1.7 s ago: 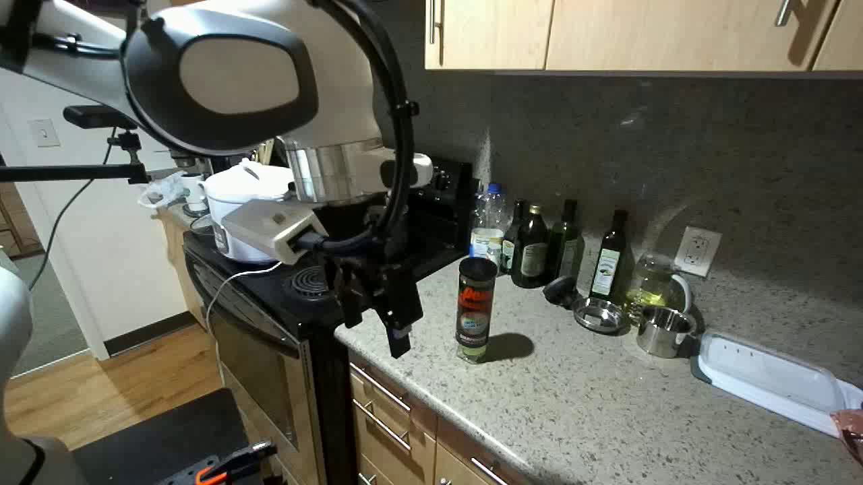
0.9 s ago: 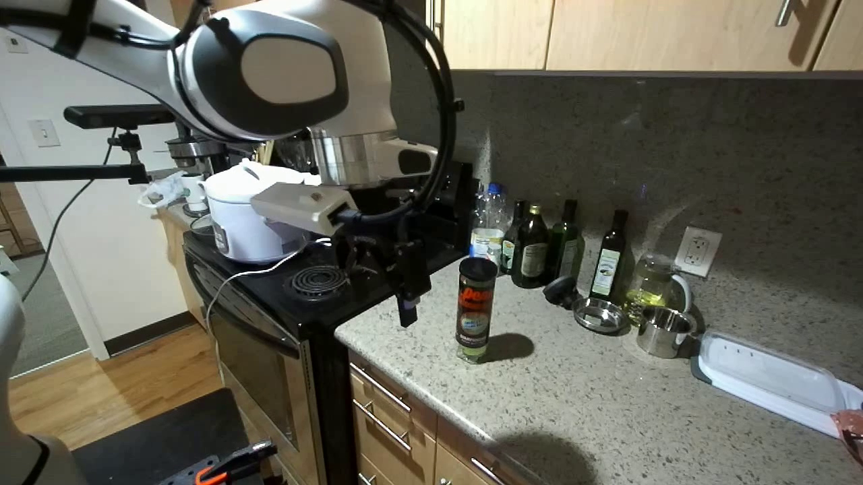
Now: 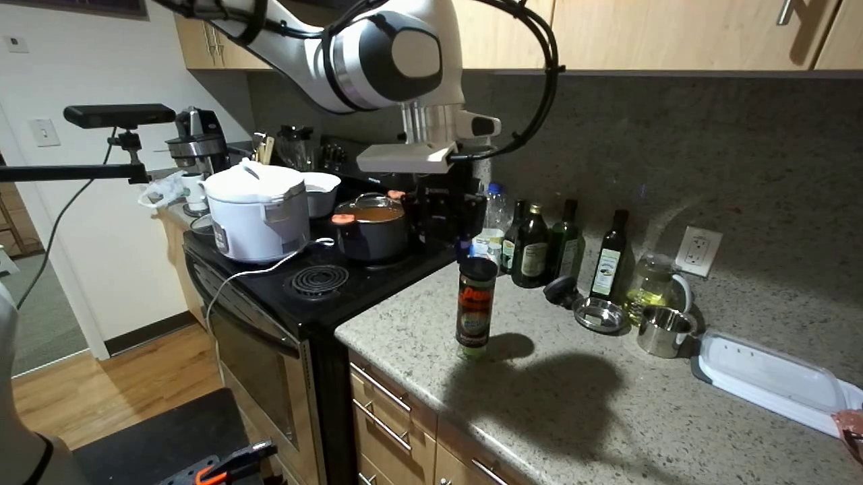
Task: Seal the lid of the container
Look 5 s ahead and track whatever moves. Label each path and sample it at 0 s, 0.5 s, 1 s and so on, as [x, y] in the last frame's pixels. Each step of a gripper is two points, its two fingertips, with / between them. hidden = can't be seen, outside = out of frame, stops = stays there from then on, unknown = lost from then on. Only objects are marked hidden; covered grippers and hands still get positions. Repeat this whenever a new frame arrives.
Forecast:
gripper: [463, 259]/[434, 255] [461, 252]/[459, 252] [455, 250]/[454, 250] [459, 248]/[459, 248] [469, 257]/[468, 257] [470, 258]/[470, 258] [469, 259]/[469, 259] [470, 260]/[470, 260] [474, 261]/[474, 261] stops

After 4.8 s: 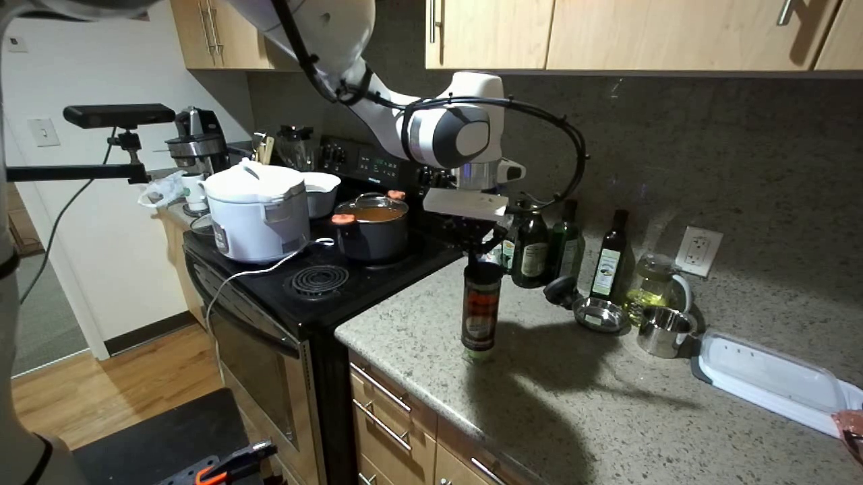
gripper: [474, 266]/[474, 266] [475, 266]/[474, 266] [475, 266]/[475, 266] [479, 267]/[478, 267] [480, 265]/[480, 265] [487, 257]/[486, 257] [496, 256]/[495, 256] [498, 268]/[498, 268] stops

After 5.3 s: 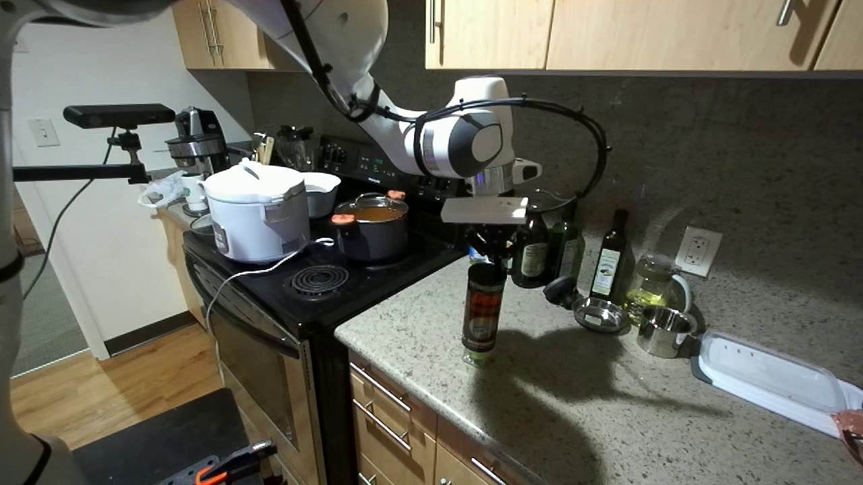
gripper: [501, 271]/[501, 271] [501, 270]/[500, 270] [498, 269]/[497, 269] [495, 266]/[494, 266] [492, 259]/[492, 259] [483, 255]/[483, 255] [479, 262]/[479, 262] [479, 262]/[479, 262] [481, 264]/[480, 264] stops

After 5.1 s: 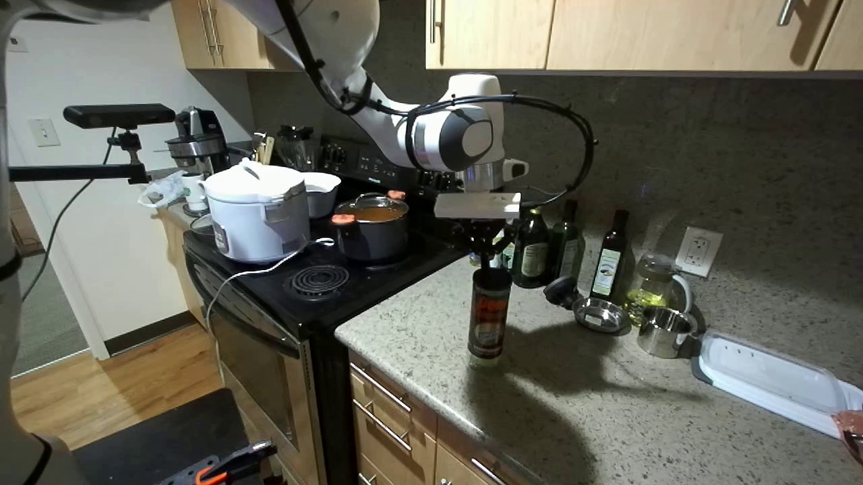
tennis ball can with black lid: [488, 321] [496, 327] [502, 330] stops
gripper: [487, 268]/[486, 268] [495, 273]/[495, 272] [502, 276]/[501, 276] [502, 283]/[494, 282] [518, 265]/[481, 262] [520, 252]/[477, 250] [505, 256]/[491, 255] [491, 247]/[491, 247] [496, 253]/[496, 253] [506, 260]/[506, 260] [512, 263]/[512, 263]

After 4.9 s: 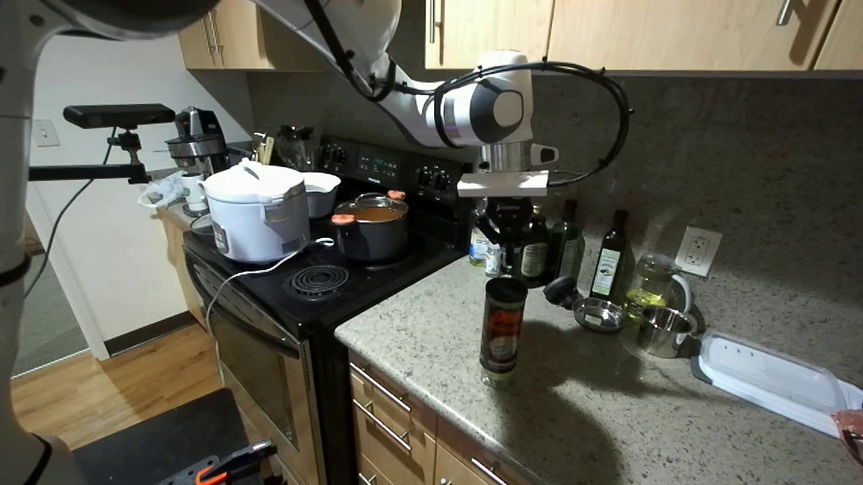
gripper: [512, 262]/[511, 262] [510, 268]/[510, 268] [508, 275]/[508, 275] [507, 278]/[507, 278] [511, 280]/[510, 280] [511, 280]/[510, 280] [516, 280]/[516, 280] stops

